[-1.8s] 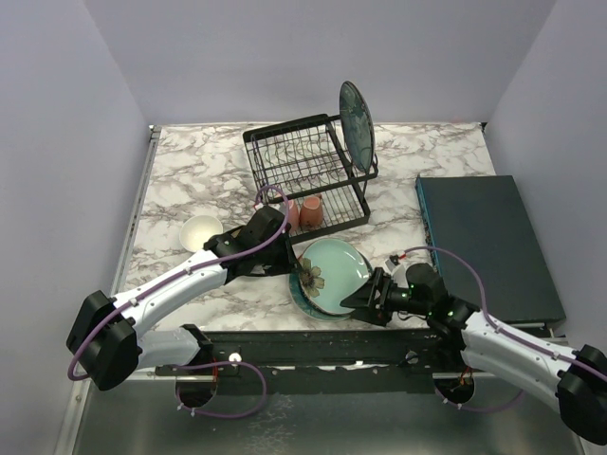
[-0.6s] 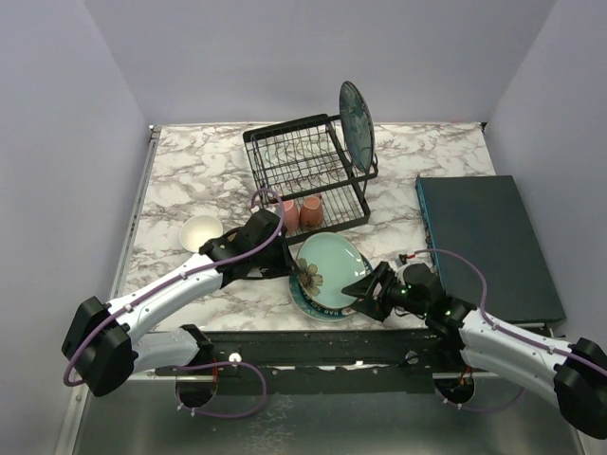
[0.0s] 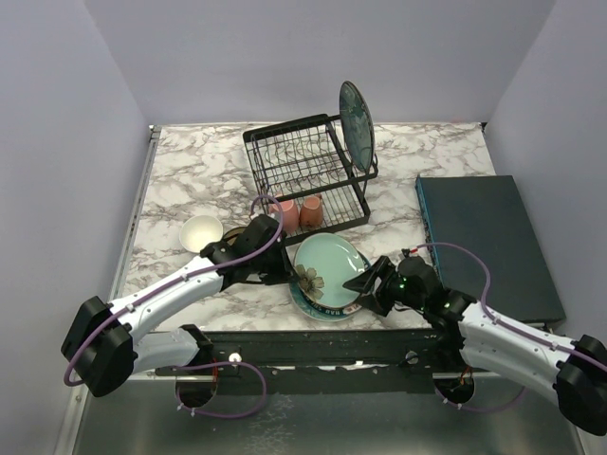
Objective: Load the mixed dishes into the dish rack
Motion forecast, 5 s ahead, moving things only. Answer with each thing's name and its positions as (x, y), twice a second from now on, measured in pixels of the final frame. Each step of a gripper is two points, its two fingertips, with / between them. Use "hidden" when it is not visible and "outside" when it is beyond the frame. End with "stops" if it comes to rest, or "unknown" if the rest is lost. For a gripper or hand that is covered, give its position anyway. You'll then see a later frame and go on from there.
robot's left gripper: (298, 279)/(299, 279) (297, 287)/(298, 287) (305, 297)/(305, 297) (308, 294)/(310, 293) (290, 278)/(305, 274) (280, 279)/(291, 277) (286, 277)/(287, 277) stops
robot's right gripper: (346, 284)/(358, 299) (346, 280)/(359, 295) (346, 277)/(358, 292) (346, 279)/(357, 291) (350, 284)/(357, 292) (353, 289)/(357, 293) (353, 289)/(356, 293) (353, 289)/(356, 293) (351, 287)/(354, 291) (349, 284)/(353, 287) (346, 274)/(350, 276)

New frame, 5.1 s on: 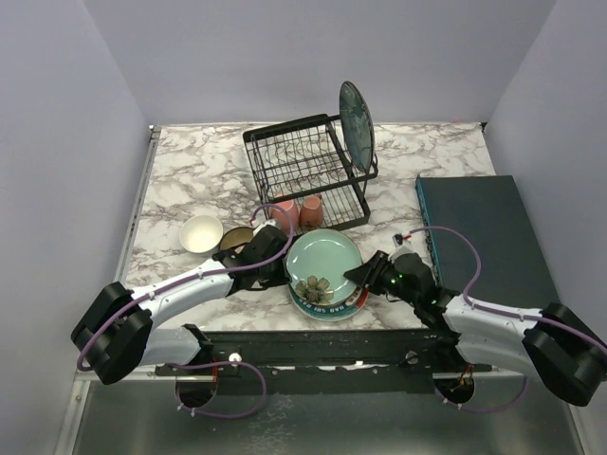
mint green flower plate: (324, 267) (324, 268) (324, 268) (329, 269) (342, 269) (358, 256) (373, 244) (367, 213) (358, 171) (346, 144) (329, 133)
robot's left gripper: (289, 280)/(290, 280) (289, 280)/(290, 280) (290, 283)/(290, 283) (287, 285)/(295, 284) (282, 272)/(305, 270) (273, 255)/(304, 257) (265, 253)/(297, 257) (262, 252)/(294, 257) stops
robot's right gripper: (345, 274)/(349, 276) (341, 273)/(345, 275) (344, 274)/(346, 275) (349, 276)/(351, 276) (363, 277)/(365, 277) (382, 261)/(384, 261) (398, 246)/(401, 245) (393, 211)/(397, 211) (386, 171)/(389, 170) (374, 143)/(378, 142) (349, 131)/(353, 129)

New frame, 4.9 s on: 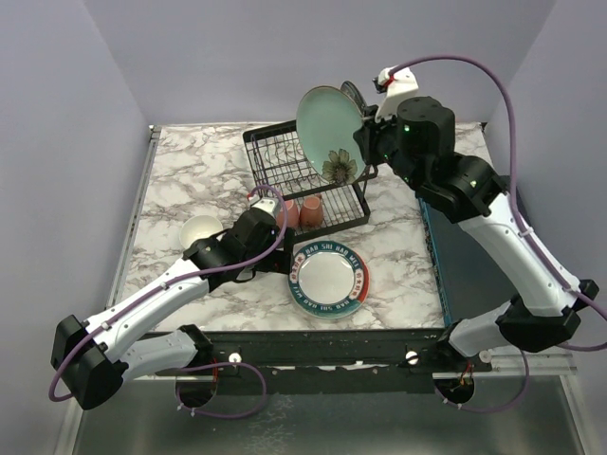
mint green flower plate: (332, 136) (321, 127) hidden hidden hidden (332, 126) (331, 128) (331, 131) stops
robot's right gripper: (357, 132)/(360, 131) (342, 115)/(346, 114) (343, 92)/(346, 91) (347, 81)/(349, 80) (347, 86)/(349, 85) (340, 96)/(342, 95) (338, 102)/(340, 101) (337, 107)/(339, 106) (333, 108)/(346, 103) (331, 105)/(359, 95) (326, 113)/(358, 102)

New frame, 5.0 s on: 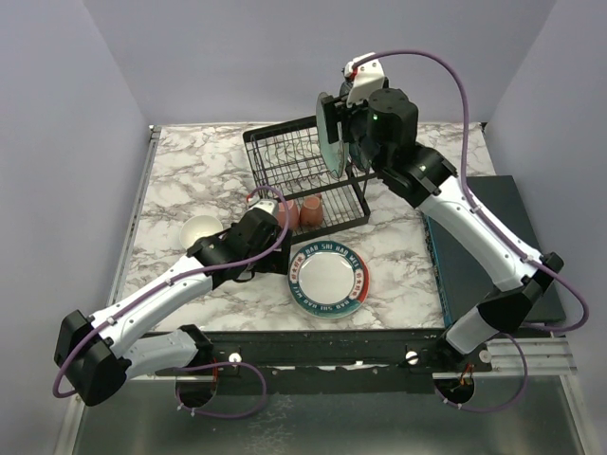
robot's left gripper: (255, 257)/(288, 262) (254, 257)/(287, 261) (252, 252)/(285, 255) (255, 213)/(285, 215) (242, 181)/(270, 180) (234, 166)/(264, 159) (246, 173)/(268, 159) (257, 168)/(273, 154) (263, 172)/(274, 161) stops
robot's right gripper: (326, 113)/(358, 102) (343, 135)/(376, 125) (357, 171)/(387, 163) (358, 208)/(381, 203) (356, 226)/(371, 223) (350, 229)/(364, 227) (349, 231)/(363, 229) (344, 232)/(358, 230) (335, 218)/(349, 217) (343, 199)/(349, 199) (348, 189)/(349, 189)

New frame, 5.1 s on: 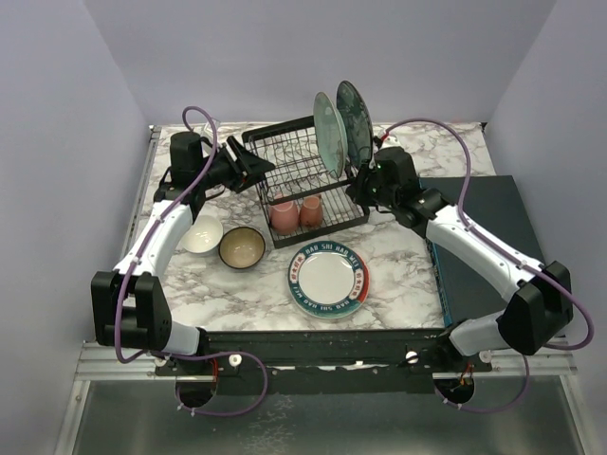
large dark teal plate: (355, 125) (348, 118) (351, 113) (355, 111) stops
pink cup: (285, 216) (282, 215) (290, 214) (298, 214) stops
small terracotta mug: (311, 211) (308, 209) (315, 206) (322, 206) stops
robot's left gripper: (264, 174)/(272, 165) (264, 175)/(272, 165) (274, 175)/(283, 165) (284, 179)/(294, 169) (287, 188)/(304, 176) (274, 195)/(297, 183) (265, 206)/(291, 194) (274, 255)/(299, 245) (279, 276)/(302, 267) (283, 280)/(298, 274) (284, 281)/(294, 277)
robot's right gripper: (349, 188)/(350, 189) (347, 180)/(349, 181) (356, 173)/(357, 173) (366, 169)/(368, 169) (368, 163)/(373, 164) (373, 173)/(380, 174) (380, 188)/(392, 189) (380, 213)/(393, 214) (375, 234)/(386, 235) (374, 245)/(384, 246) (374, 247)/(384, 248)

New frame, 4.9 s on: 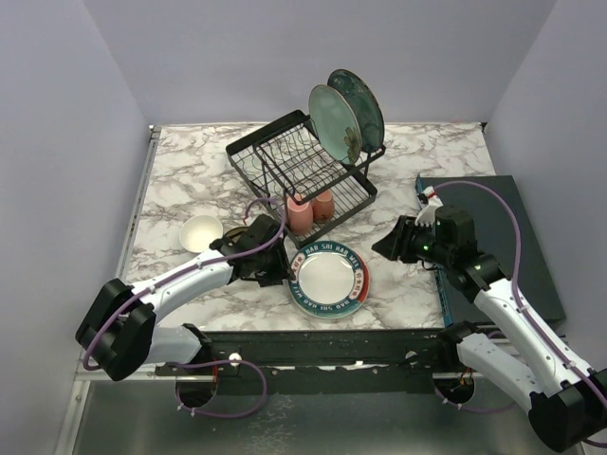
white plate with lettered teal rim: (326, 278) (326, 278) (326, 278) (327, 277) (328, 277) (329, 277) (330, 276) (331, 276) (332, 275) (338, 270) (349, 255)
robot's left gripper: (283, 281)/(294, 277) (285, 282)/(290, 280) (289, 280)/(290, 279) (289, 279)/(290, 279) (291, 278)/(292, 277) (293, 277)/(293, 276) (294, 277)/(294, 277) (294, 277)/(295, 277) (295, 277)/(296, 277) (294, 279)/(302, 276) (290, 267)/(309, 262)
robot's right gripper: (374, 246)/(384, 247) (373, 251)/(383, 251) (371, 259)/(381, 260) (366, 269)/(376, 271) (362, 272)/(371, 275) (358, 274)/(366, 277) (355, 276)/(359, 278) (354, 275)/(355, 275) (356, 277)/(357, 277) (362, 272)/(362, 272) (373, 260)/(374, 260)

